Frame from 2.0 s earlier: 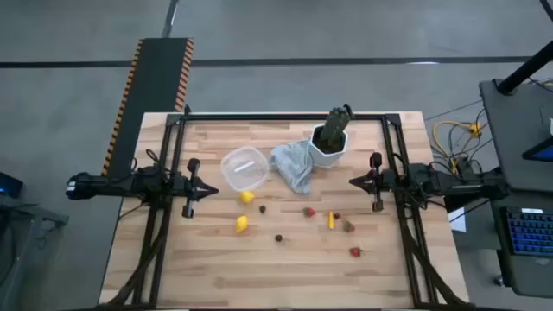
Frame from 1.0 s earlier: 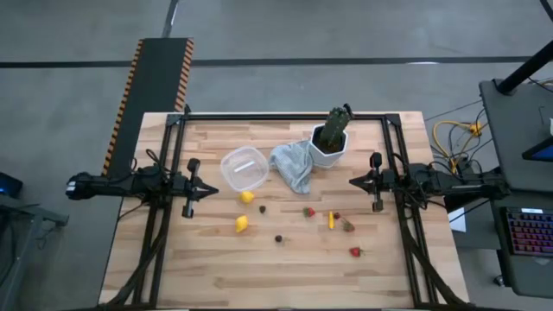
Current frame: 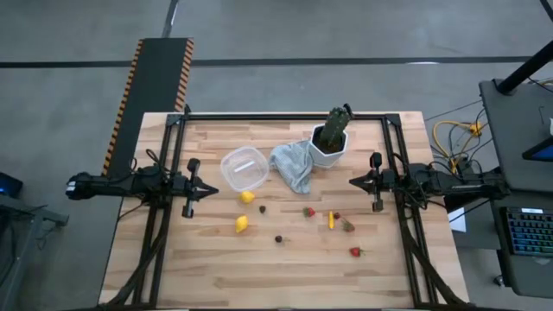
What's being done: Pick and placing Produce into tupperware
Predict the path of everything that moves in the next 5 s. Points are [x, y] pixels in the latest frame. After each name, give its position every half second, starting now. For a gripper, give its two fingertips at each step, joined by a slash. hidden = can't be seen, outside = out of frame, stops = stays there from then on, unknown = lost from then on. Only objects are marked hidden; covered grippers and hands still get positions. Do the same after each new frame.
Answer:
robot's left gripper: [218, 191]/[218, 191] [218, 191]/[218, 191] [218, 191]/[218, 191] [217, 190]/[217, 190] [216, 188]/[216, 188] [217, 179]/[217, 179] stops
robot's right gripper: [349, 182]/[349, 182] [349, 182]/[349, 182] [349, 182]/[349, 182] [349, 181]/[349, 181] [349, 181]/[349, 181] [349, 185]/[349, 174] [351, 195]/[350, 185] [351, 223]/[350, 212] [349, 229]/[349, 219] [345, 230]/[345, 220] [344, 229]/[344, 220]

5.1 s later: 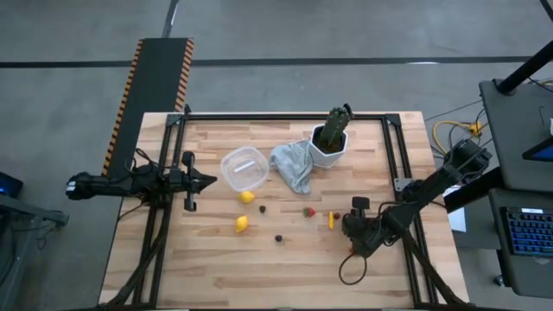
leafy strawberry: hidden hidden hidden hidden hidden hidden hidden [280, 192] [254, 175] hidden hidden
robot's right gripper: [344, 229]/[344, 220] [344, 230]/[344, 221] [343, 230]/[343, 222] [344, 226]/[344, 224] [343, 225]/[343, 225] [334, 220]/[334, 220] [303, 204]/[303, 204] [278, 192]/[278, 192] [251, 174]/[251, 174] [250, 168]/[250, 168] [252, 168]/[252, 168]

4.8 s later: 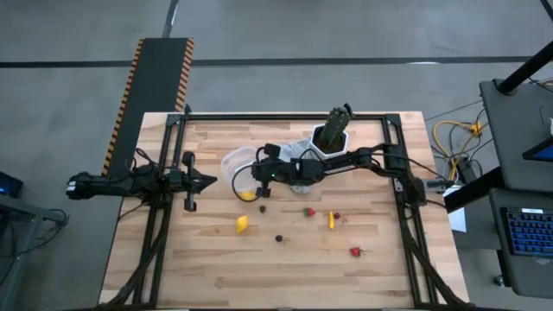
robot's right gripper: [252, 168]/[252, 168] [252, 169]/[253, 167] [250, 171]/[251, 166] [274, 194]/[274, 189] [310, 202]/[310, 197] [340, 209]/[340, 204] [340, 219]/[340, 210] [338, 221]/[339, 211] stops

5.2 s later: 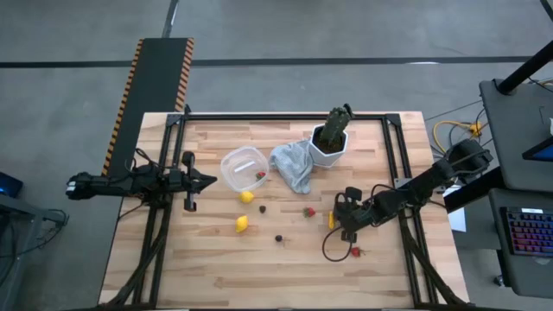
red cherry: hidden hidden [307, 203] [288, 192] [264, 179] [253, 168] hidden hidden [250, 163] stops
robot's right gripper: [336, 218]/[336, 215] [331, 216]/[331, 213] [310, 207]/[310, 204] [288, 197]/[288, 195] [259, 183]/[259, 180] [253, 167]/[254, 165] [253, 167]/[253, 163] [252, 168]/[254, 161] [250, 169]/[252, 162] [278, 184]/[278, 176] [307, 197]/[307, 189]

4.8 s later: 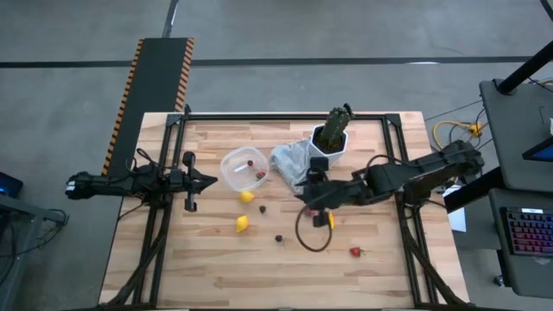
robot's right gripper: [296, 193]/[296, 185] [312, 202]/[311, 194] [309, 213]/[308, 206] [307, 218]/[307, 211] [306, 220]/[305, 213] [303, 219]/[302, 213] [303, 216]/[302, 210] [303, 215]/[302, 210] [303, 212]/[303, 211] stops

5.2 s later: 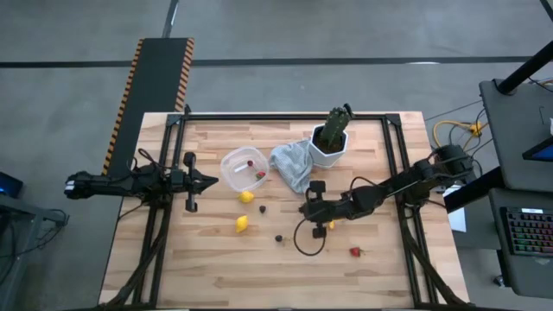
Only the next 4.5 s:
red strawberry: [303, 210] [300, 206] [286, 200] [260, 187] [245, 174] hidden hidden [252, 173] stops
robot's right gripper: [299, 209]/[299, 209] [296, 205]/[296, 205] [285, 197]/[285, 197] [254, 187]/[254, 187] [243, 171]/[243, 171] [246, 165]/[246, 165] [247, 166]/[247, 166] [247, 167]/[247, 165] [244, 170]/[244, 167] [258, 175]/[258, 170]

